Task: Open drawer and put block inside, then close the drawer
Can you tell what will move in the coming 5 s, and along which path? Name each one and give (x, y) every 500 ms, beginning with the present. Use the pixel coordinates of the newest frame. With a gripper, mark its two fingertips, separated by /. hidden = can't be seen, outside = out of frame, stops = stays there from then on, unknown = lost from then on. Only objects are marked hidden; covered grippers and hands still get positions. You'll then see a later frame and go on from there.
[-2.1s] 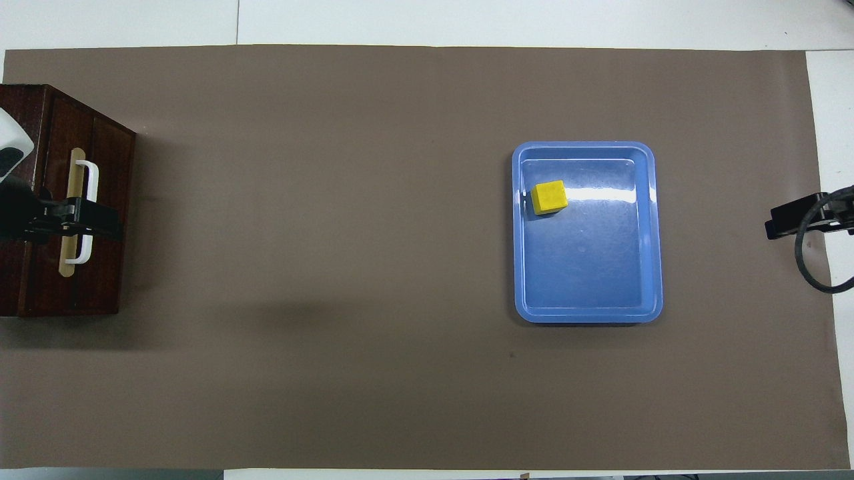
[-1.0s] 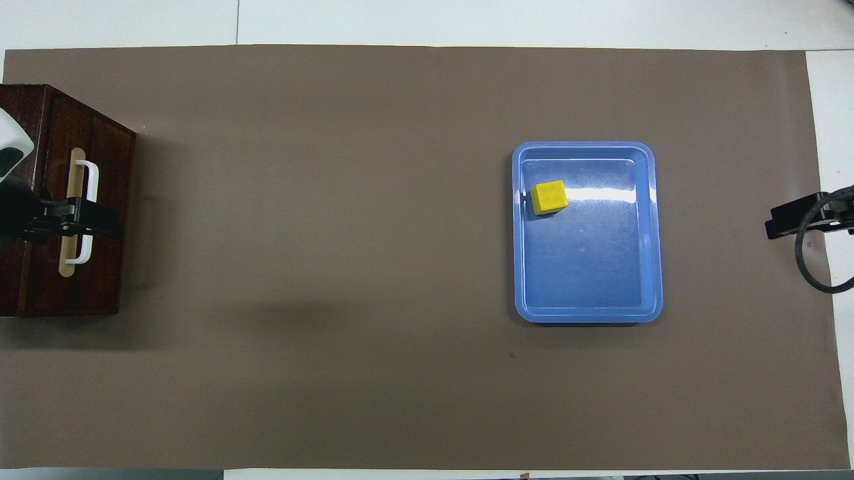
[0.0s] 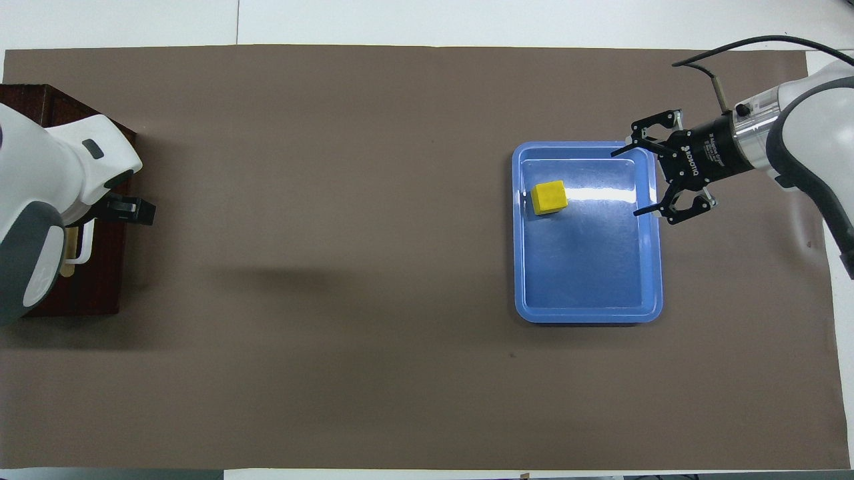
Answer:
yellow block: (548, 197) (548, 197) (548, 197) (548, 197) (548, 197) (548, 197) (546, 194) (562, 173) (573, 158) (565, 160) (556, 163)
wooden drawer with white handle: (29, 205) (29, 205) (29, 205) (29, 205) (29, 205) (30, 205) (39, 205) (64, 205) (82, 205) (90, 205) (92, 205)
robot's left gripper: (135, 212)/(63, 200) (156, 200)/(92, 192) (144, 198)/(80, 191) (131, 203)/(67, 195) (140, 209)/(78, 201) (146, 212)/(85, 203) (162, 211)/(102, 200) (185, 215)/(127, 201) (206, 217)/(151, 201) (214, 221)/(159, 203) (205, 204)/(143, 189)
robot's right gripper: (633, 210)/(613, 156) (599, 213)/(584, 164) (585, 206)/(572, 159) (563, 207)/(551, 162) (560, 208)/(547, 164) (561, 212)/(547, 168) (554, 205)/(546, 180) (567, 189)/(559, 162) (586, 171)/(576, 138) (573, 177)/(564, 141) (565, 178)/(556, 142)

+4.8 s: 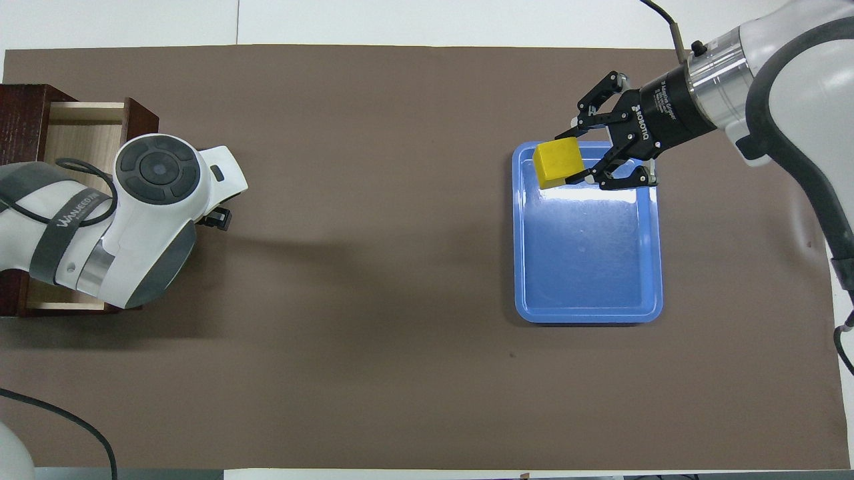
yellow block: (558, 163) (545, 161) (496, 156) (419, 155) (363, 165) (340, 188) (336, 196) stops
robot's left gripper: (207, 216)/(150, 198) (219, 186)/(154, 181) (258, 178)/(204, 217) (259, 163)/(245, 229) (281, 171)/(286, 238) (296, 171)/(305, 235) (316, 177)/(325, 240) (327, 175)/(336, 240) (332, 183)/(337, 227) stops
robot's right gripper: (568, 179)/(558, 143) (565, 178)/(555, 142) (518, 171)/(512, 134) (420, 173)/(418, 133) (360, 188)/(361, 149) (349, 207)/(349, 168) (343, 215)/(342, 176) stops

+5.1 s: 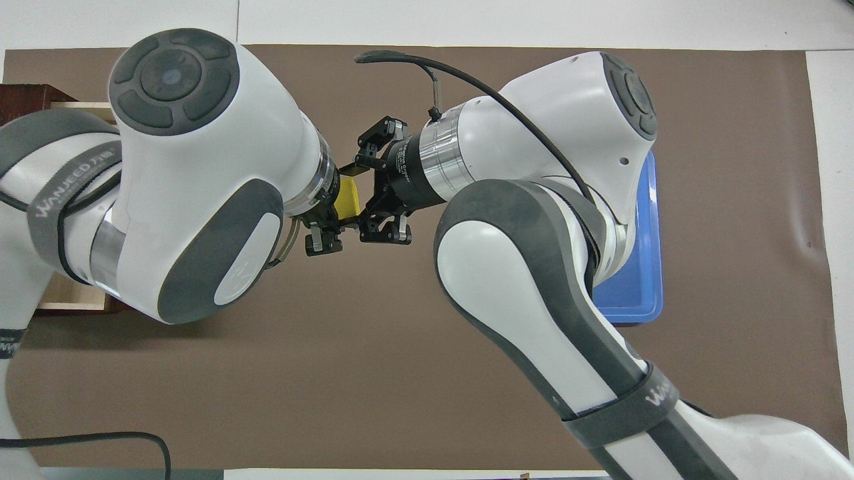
yellow block: (336, 197) (334, 203) (306, 197) (218, 187) (61, 190) (63, 200) (73, 198) (88, 199) (97, 204) stops
robot's left gripper: (331, 186)/(336, 225) (328, 185)/(333, 222) (287, 176)/(287, 215) (161, 162)/(152, 200) (58, 171)/(47, 208) (62, 180)/(51, 214) (78, 179)/(71, 212) (87, 180)/(83, 212) (99, 189)/(95, 220) (103, 191)/(99, 222) (93, 180)/(85, 234)
robot's right gripper: (348, 221)/(347, 172) (385, 213)/(386, 147) (435, 188)/(438, 123) (582, 170)/(574, 104) (725, 195)/(673, 146) (844, 190)/(760, 184) (853, 240)/(769, 244) (835, 236)/(757, 237) (825, 231)/(750, 231) (839, 229)/(762, 227) (838, 223)/(761, 221)

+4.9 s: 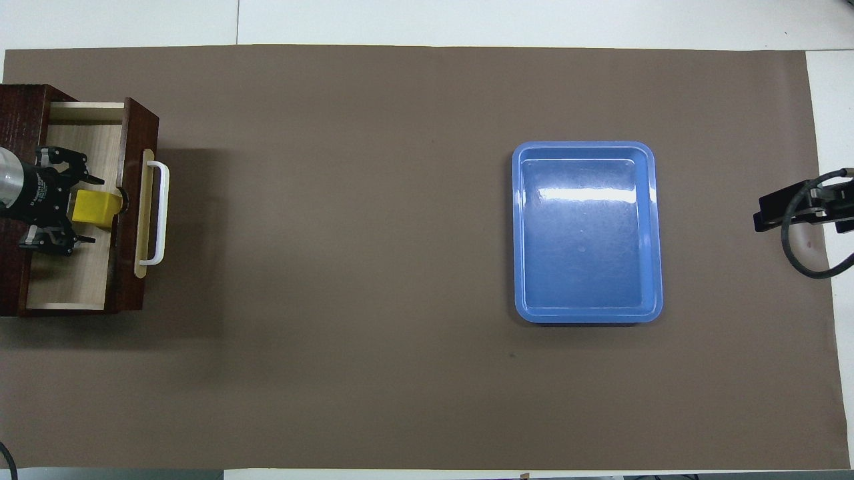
wooden drawer with white handle: (92, 205) (92, 205) (92, 205) (90, 205) (60, 205) (33, 205) stops
robot's left gripper: (97, 182)/(90, 234) (64, 166)/(52, 228) (157, 182)/(141, 240) (163, 188)/(151, 241) (104, 182)/(96, 236) (59, 181)/(55, 236) (59, 181)/(54, 236) (65, 179)/(49, 237) (90, 179)/(54, 232) (92, 198)/(32, 229) (122, 185)/(67, 213)

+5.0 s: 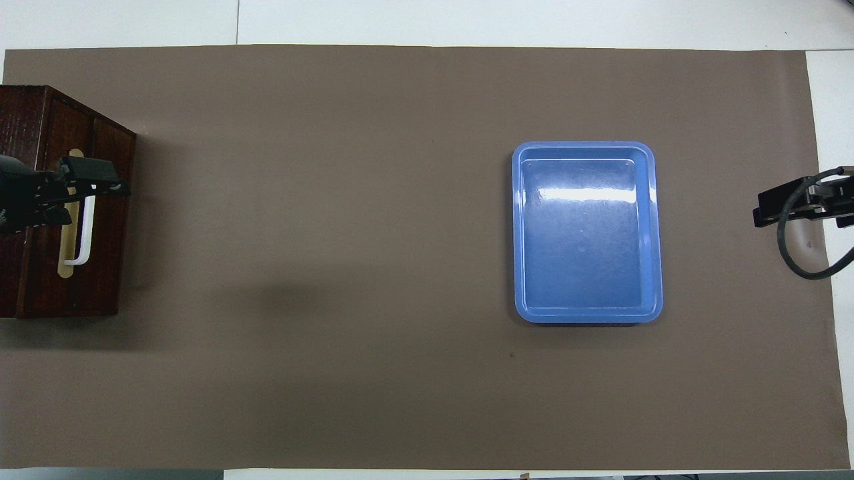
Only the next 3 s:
robot's left gripper: (124, 186)/(69, 213) (142, 226)/(77, 236) (126, 232)/(58, 236) (121, 225)/(51, 229) (125, 229)/(56, 233) (130, 229)/(62, 232) (134, 229)/(67, 232)

